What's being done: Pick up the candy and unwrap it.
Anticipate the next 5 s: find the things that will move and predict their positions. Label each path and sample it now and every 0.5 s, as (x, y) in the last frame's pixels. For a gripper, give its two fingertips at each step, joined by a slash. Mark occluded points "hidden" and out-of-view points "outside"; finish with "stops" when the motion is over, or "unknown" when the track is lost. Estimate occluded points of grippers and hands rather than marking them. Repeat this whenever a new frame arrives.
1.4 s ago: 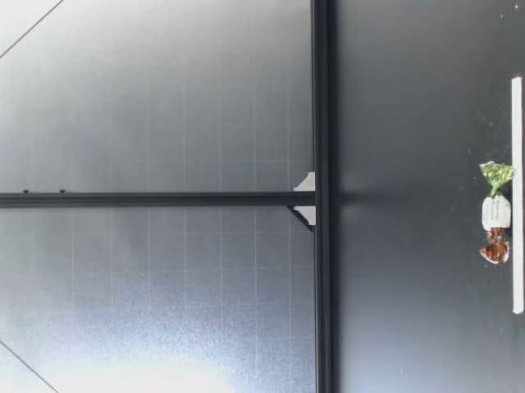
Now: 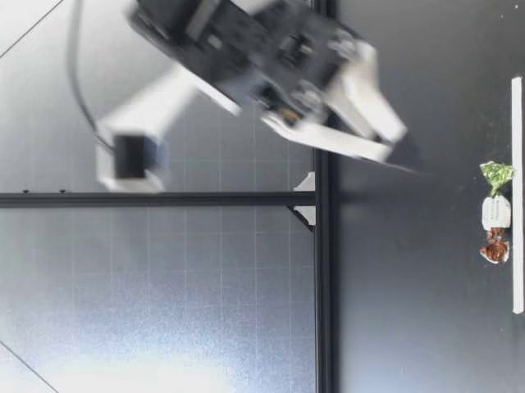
foil-wrapped candy: (496, 213) (496, 218) (496, 222) (457, 223) (308, 212) (210, 208) (186, 215) (180, 217) (180, 219) (176, 212) (173, 204)
robot's left gripper: outside outside outside outside outside (169, 295)/(190, 315) (174, 268)/(196, 283) (173, 257)/(184, 262) (184, 279)/(184, 279) (190, 271)/(190, 271) (184, 261)/(184, 261)
robot's right gripper: (397, 157)/(368, 151) (468, 170)/(428, 162) (482, 171)/(454, 165) (455, 172)/(455, 172) (262, 153)/(262, 153) (188, 144)/(188, 144) (176, 154)/(176, 154) (171, 158)/(171, 158) (177, 152)/(177, 152) (163, 151)/(163, 151) (164, 138)/(164, 138)

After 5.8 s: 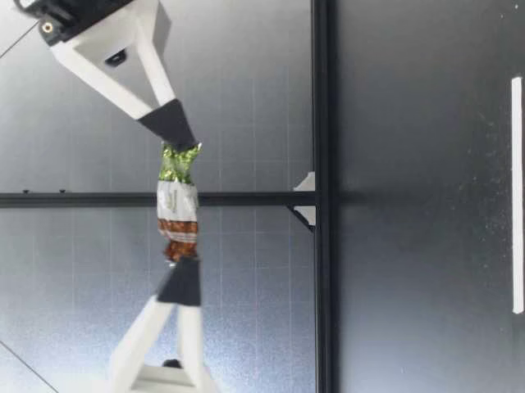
foil-wrapped candy: (178, 203) (184, 206) (189, 207) (188, 197) (180, 197) (162, 212) (144, 213) (146, 214) (153, 214) (182, 205) (198, 202)
robot's left gripper: (188, 274)/(188, 274) (196, 272)/(196, 272) (195, 269)/(195, 269) (194, 268)/(194, 268) (146, 267)/(146, 267) (135, 278)/(135, 278) (122, 280)/(122, 280) (122, 280)/(122, 280) (127, 285)/(140, 286) (184, 303)/(250, 323) (240, 277)/(207, 278)
robot's right gripper: (158, 128)/(158, 128) (164, 144)/(164, 145) (168, 146)/(168, 147) (120, 113)/(121, 133) (46, 129)/(80, 136) (21, 162)/(87, 161) (34, 202)/(110, 207) (64, 206)/(119, 210) (110, 207)/(112, 207) (126, 194)/(127, 193) (139, 193)/(140, 193)

